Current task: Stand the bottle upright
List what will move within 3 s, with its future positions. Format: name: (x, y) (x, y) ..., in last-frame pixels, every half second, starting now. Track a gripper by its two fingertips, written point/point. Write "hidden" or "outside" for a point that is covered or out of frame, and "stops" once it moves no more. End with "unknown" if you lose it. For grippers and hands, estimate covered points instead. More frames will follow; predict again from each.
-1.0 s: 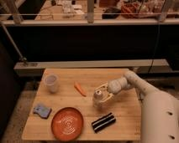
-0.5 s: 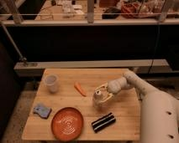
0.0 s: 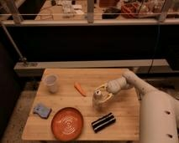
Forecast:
robot's right gripper: (101, 102)/(95, 90) (103, 105)/(94, 86) (103, 106)/(94, 87) (104, 106)/(94, 88) (106, 106)/(96, 87) (110, 105)/(100, 86) (113, 103)/(103, 84)

